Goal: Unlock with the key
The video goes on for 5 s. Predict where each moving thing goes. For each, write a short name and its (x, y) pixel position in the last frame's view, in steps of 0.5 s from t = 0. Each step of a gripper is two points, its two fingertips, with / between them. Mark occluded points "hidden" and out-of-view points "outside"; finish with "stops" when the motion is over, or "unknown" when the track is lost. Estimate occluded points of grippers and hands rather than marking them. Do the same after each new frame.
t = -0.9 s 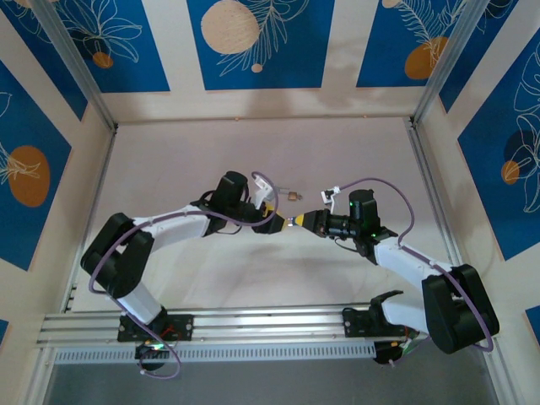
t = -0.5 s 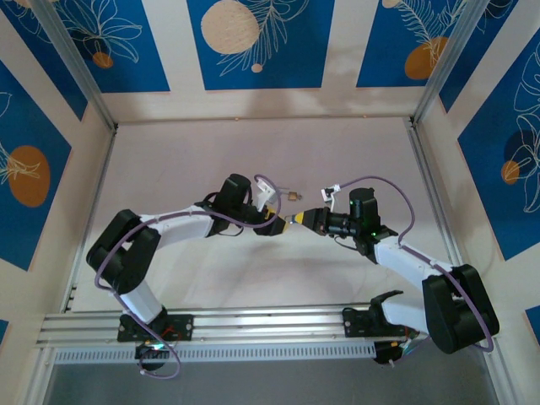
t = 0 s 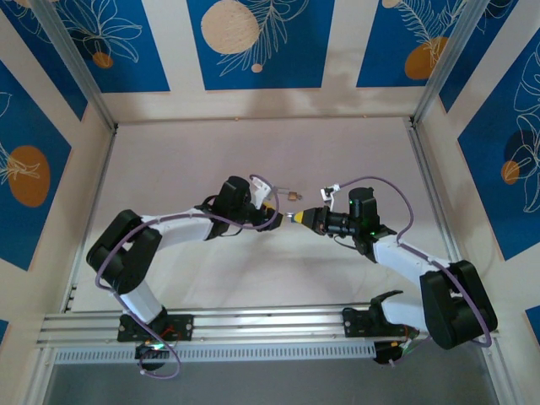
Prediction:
small blue padlock with key: (293, 218) (287, 211) (279, 225) (280, 232) stops
robot's left gripper: (275, 211)/(284, 217) (245, 201)/(260, 210) (237, 205)/(252, 213) (232, 201)/(249, 209) (214, 194)/(243, 204) (188, 196)/(219, 201) (161, 197)/(191, 200) (151, 194)/(181, 193) (155, 193)/(184, 193) (158, 192)/(187, 193) (161, 192)/(190, 194)
robot's right gripper: (296, 218)/(297, 218) (289, 210)/(290, 211) (280, 223)/(281, 223) (283, 229)/(285, 231) (297, 209)/(313, 218) (311, 183)/(337, 183) (318, 189)/(346, 178) (327, 200)/(353, 192) (339, 188)/(366, 185) stops

